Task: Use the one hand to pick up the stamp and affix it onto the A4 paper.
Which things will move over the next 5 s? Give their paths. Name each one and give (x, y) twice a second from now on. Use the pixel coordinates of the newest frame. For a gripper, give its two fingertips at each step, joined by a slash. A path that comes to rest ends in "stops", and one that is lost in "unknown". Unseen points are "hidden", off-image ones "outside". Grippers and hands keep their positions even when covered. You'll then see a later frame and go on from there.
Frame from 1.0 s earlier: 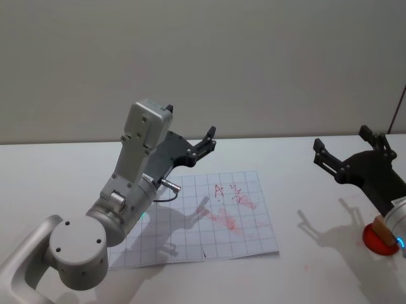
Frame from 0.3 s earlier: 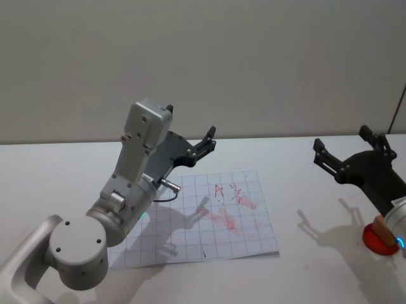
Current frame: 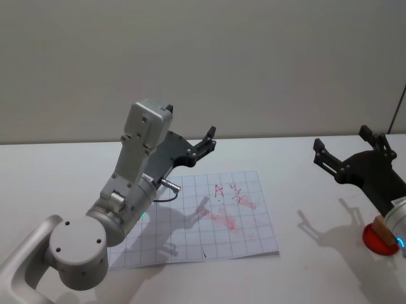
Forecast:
wooden stamp: (386, 231) (386, 231) (386, 231) (386, 231) (386, 231) (386, 231) (386, 231) (386, 231) (380, 224) (351, 202) (298, 190)
robot's right gripper: (317, 145)/(359, 132) (317, 145)/(359, 132) (329, 150)/(372, 136) (366, 189)/outside (388, 223)/outside (381, 233)/outside (367, 236)/(404, 221) (370, 233)/(389, 225) (373, 229)/(381, 225) (342, 200)/(350, 196) (285, 186)/(293, 181)

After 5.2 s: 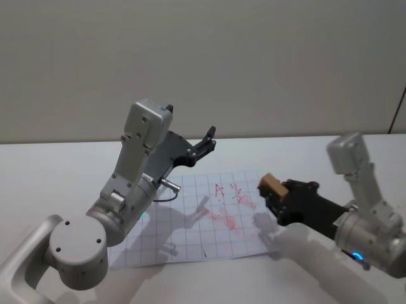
wooden stamp: (273, 189) (248, 210) (245, 224) (252, 214) (266, 182) (304, 162) (371, 177) (405, 212) (405, 228) (395, 230) (383, 232)
robot's right gripper: (263, 191)/(270, 186) (235, 213)/(241, 207) (238, 230)/(244, 224) (240, 233)/(246, 227) (241, 192)/(248, 187) (290, 156)/(298, 153) (367, 176)/(376, 173) (397, 215)/outside (401, 232)/outside (385, 232)/(393, 228) (367, 235)/(382, 226)

